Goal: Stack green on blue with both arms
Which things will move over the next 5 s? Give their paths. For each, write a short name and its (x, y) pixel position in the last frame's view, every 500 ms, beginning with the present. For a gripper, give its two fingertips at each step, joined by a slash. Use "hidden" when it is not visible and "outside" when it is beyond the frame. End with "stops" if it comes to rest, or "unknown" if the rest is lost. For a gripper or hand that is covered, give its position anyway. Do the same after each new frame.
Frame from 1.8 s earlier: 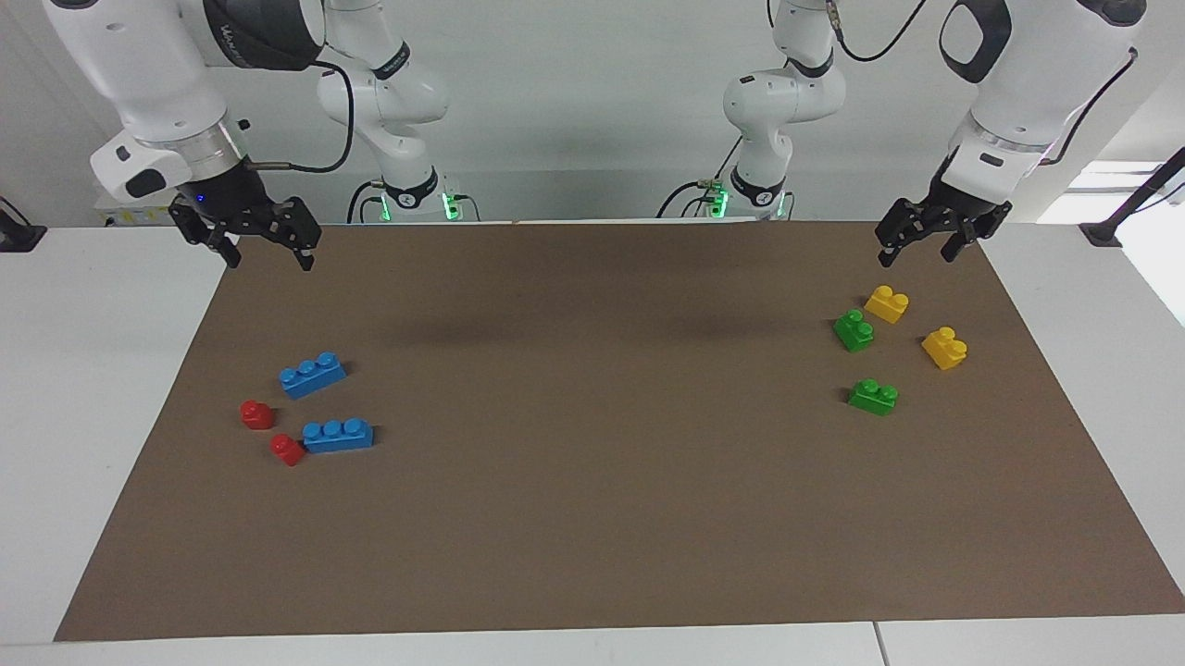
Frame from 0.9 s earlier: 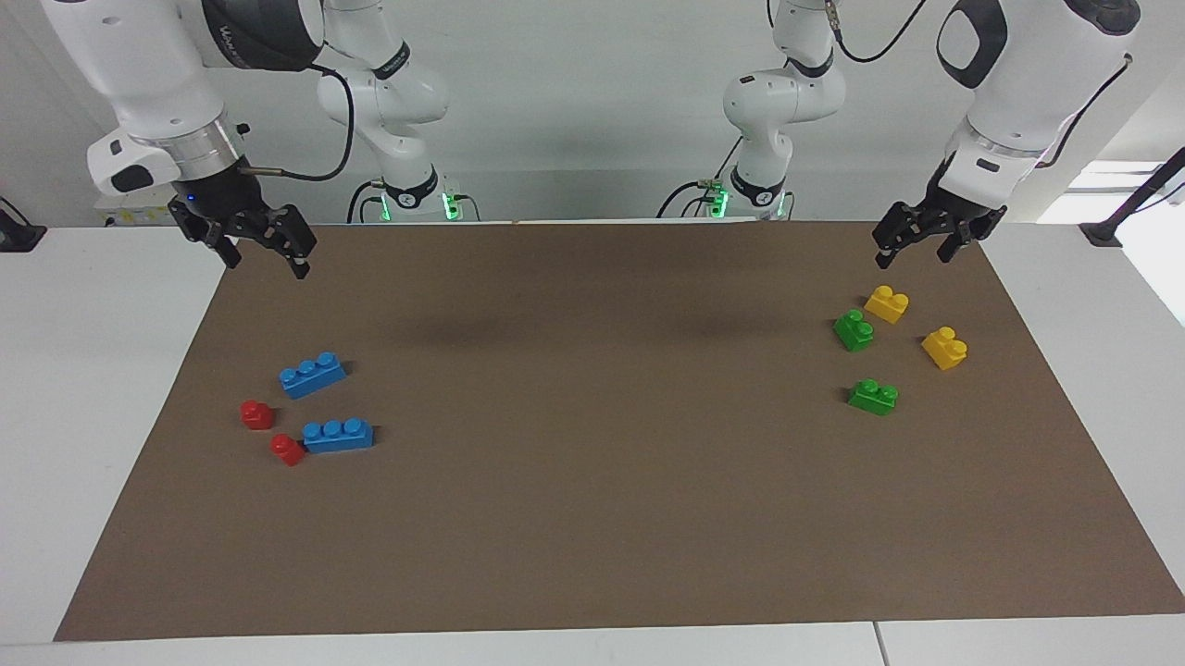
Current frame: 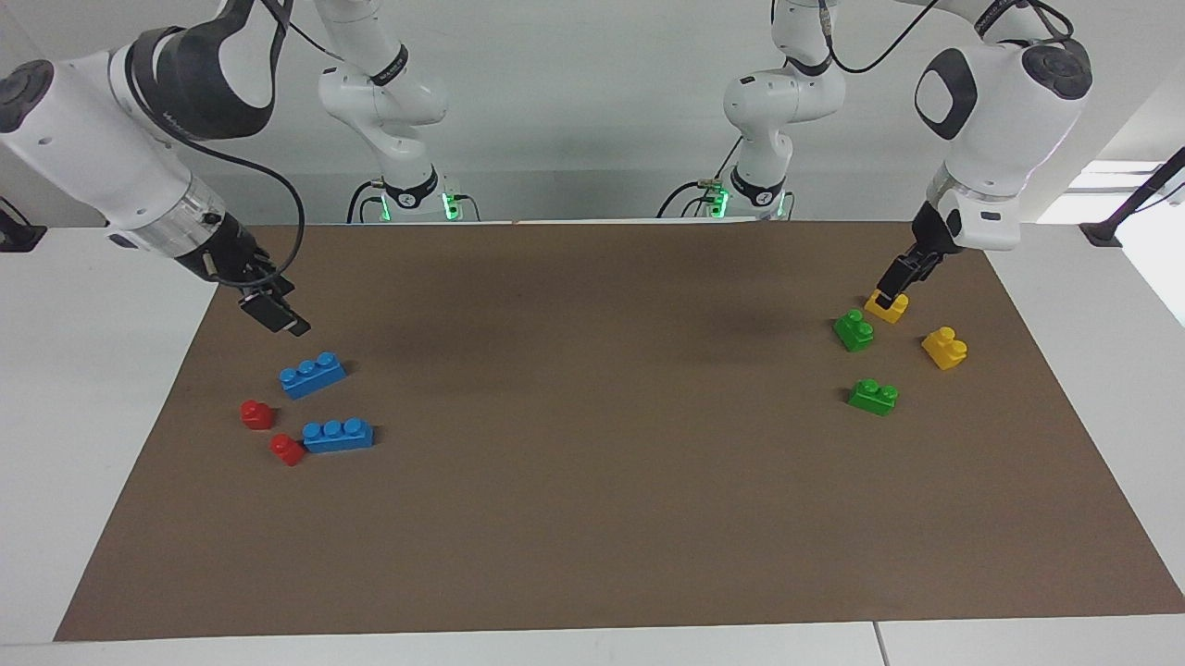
green brick: (874, 396) (874, 396) (874, 396) (874, 396) (874, 396) (874, 396) (873, 396) (873, 396) (875, 398) (869, 394) (849, 369)
robot's left gripper: (887, 303)/(920, 277) (896, 323)/(917, 291) (899, 370)/(905, 333) (898, 404)/(896, 365) (892, 421)/(885, 381) (889, 422)/(883, 382) (887, 424)/(880, 384) (885, 421)/(880, 394) (886, 417)/(883, 402) (891, 416)/(888, 400) (860, 389)/(859, 373)
robot's right gripper: (288, 293)/(303, 329) (293, 338)/(298, 381) (289, 367)/(285, 413) (292, 394)/(287, 440) (296, 414)/(291, 459) (311, 417)/(308, 461) (315, 418)/(311, 462) (321, 423)/(316, 466) (322, 423)/(318, 466) (322, 425)/(318, 463) (322, 437)/(321, 454)

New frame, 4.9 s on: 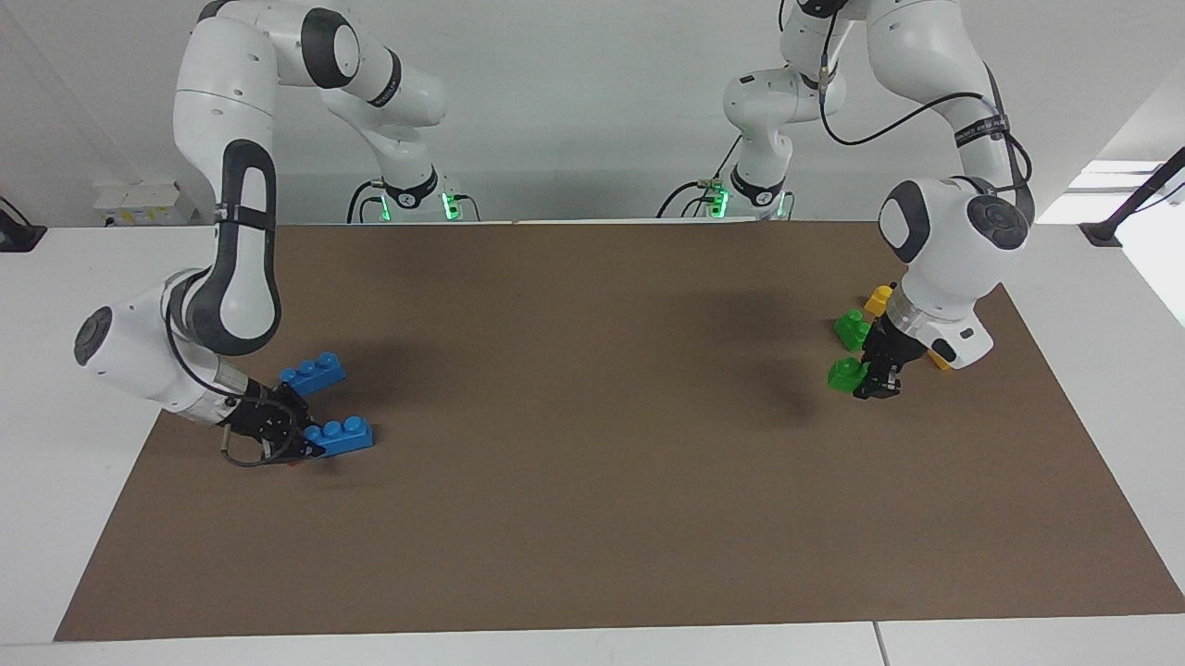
long blue brick: (339, 437) (342, 436) (379, 434) (466, 406) (519, 398) (562, 400) (584, 390) (585, 383) (582, 385) stops
green brick: (852, 377) (838, 342) (824, 309) (814, 306) (796, 304) (739, 298) (680, 304) (644, 331) (625, 343) (594, 359) (589, 365)
robot's left gripper: (864, 397)/(862, 381) (845, 359)/(844, 343) (837, 330)/(835, 313) (833, 326)/(830, 309) (797, 322)/(793, 305) (753, 316)/(749, 299) (694, 324)/(690, 308) (657, 352)/(654, 337) (631, 367)/(628, 351) (611, 373)/(608, 358) (604, 382)/(602, 367)
robot's right gripper: (322, 435)/(321, 455) (322, 437)/(322, 453) (360, 434)/(360, 451) (458, 402)/(458, 421) (521, 394)/(520, 413) (557, 396)/(555, 413) (565, 384)/(565, 400) stops

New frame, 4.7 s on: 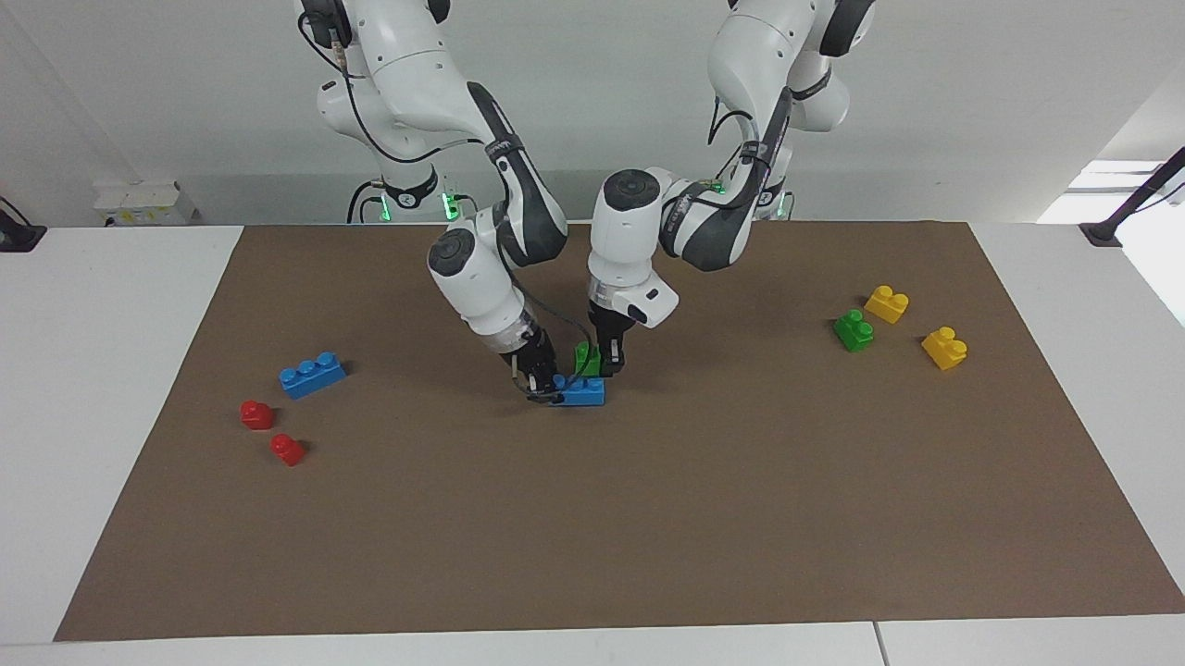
robot's left gripper: (606, 376)/(604, 361) (604, 385)/(601, 370) (602, 389)/(599, 375) (599, 390)/(597, 376) (598, 394)/(595, 380) (602, 405)/(599, 375) (609, 410)/(604, 372) (644, 414)/(642, 375) (677, 420)/(682, 382) (733, 426)/(740, 386) (796, 413)/(808, 372)
robot's right gripper: (560, 387)/(560, 402) (560, 387)/(560, 402) (560, 387)/(560, 402) (560, 388)/(560, 403) (560, 388)/(560, 403) (559, 388)/(559, 403) (557, 382)/(556, 408) (543, 379)/(539, 417) (519, 382)/(513, 422) (454, 380)/(455, 418) (393, 362)/(416, 389)

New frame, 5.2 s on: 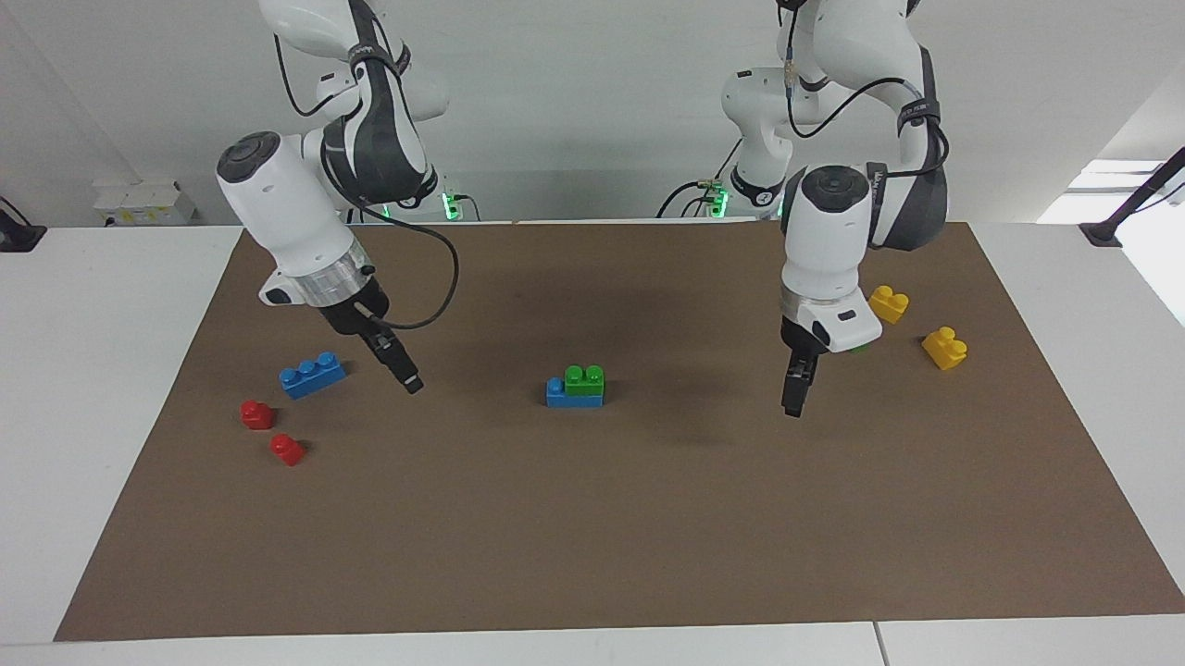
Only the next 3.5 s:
robot's left gripper: (825, 402)/(842, 362) (883, 362)/(915, 330) (918, 312)/(966, 294) (933, 268)/(991, 258) (922, 269)/(981, 261) (911, 268)/(970, 262) stops
robot's right gripper: (380, 346)/(412, 367) (358, 324)/(407, 332) (320, 313)/(375, 312) (262, 283)/(323, 282) (234, 277)/(295, 279) stops

